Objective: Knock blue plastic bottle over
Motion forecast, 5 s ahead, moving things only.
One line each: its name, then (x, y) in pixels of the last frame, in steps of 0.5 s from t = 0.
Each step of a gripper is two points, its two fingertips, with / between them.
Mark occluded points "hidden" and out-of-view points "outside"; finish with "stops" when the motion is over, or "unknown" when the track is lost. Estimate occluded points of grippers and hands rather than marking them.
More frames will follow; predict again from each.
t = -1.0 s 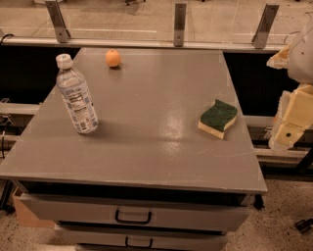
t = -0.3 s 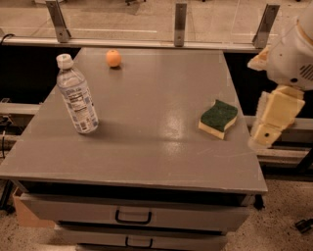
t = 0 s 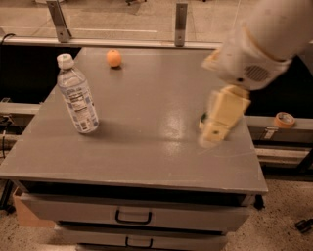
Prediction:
clear plastic bottle with blue label: (78, 97) (78, 97) (78, 97) (78, 97) (78, 97) (78, 95) (76, 91) (91, 67) (106, 49) (109, 64) (112, 83)
robot gripper with yellow fingers: (206, 144)/(203, 65) (165, 136)/(166, 59) (131, 132)/(138, 60) (100, 130)/(113, 64) (75, 127)/(91, 66) (61, 116)/(74, 74) (59, 101)/(70, 78) (77, 80)/(87, 59) (98, 67)/(104, 50) (107, 83)/(110, 63) (111, 100)/(112, 79)

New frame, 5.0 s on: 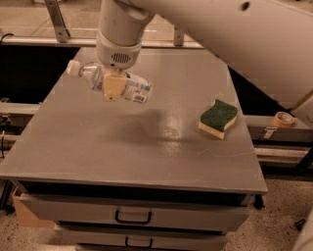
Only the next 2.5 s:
clear plastic bottle with blue label: (112, 83) (111, 95) (113, 102) (110, 114) (111, 123) (111, 122)
robot gripper with yellow fingers: (111, 100)/(112, 79) (108, 111)/(110, 91) (108, 121)/(111, 100) (112, 125)/(110, 83) (123, 118)/(122, 70) (158, 87)/(161, 23)

